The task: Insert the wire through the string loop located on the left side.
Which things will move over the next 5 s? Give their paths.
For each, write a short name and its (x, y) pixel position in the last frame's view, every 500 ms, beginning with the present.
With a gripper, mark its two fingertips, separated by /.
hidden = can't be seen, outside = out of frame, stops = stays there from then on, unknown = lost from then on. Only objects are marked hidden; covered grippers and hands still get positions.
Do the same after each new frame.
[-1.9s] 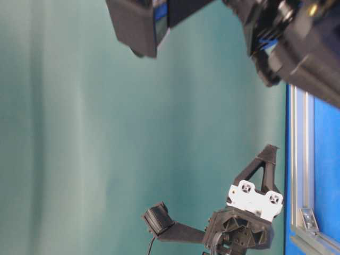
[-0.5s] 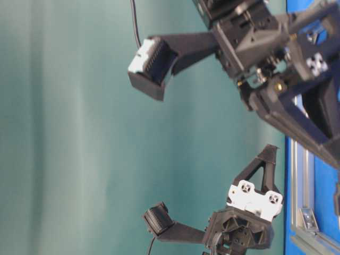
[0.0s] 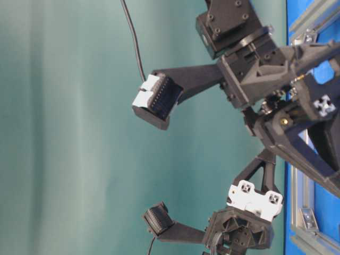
left gripper: (274, 146)/(271, 145) (274, 146)/(271, 145) (274, 146)/(271, 145) (274, 146)/(271, 145) (274, 146)/(271, 145) (274, 146)/(271, 145) (272, 146)/(270, 145) (271, 147)/(268, 146) (266, 200)/(263, 199) outside outside

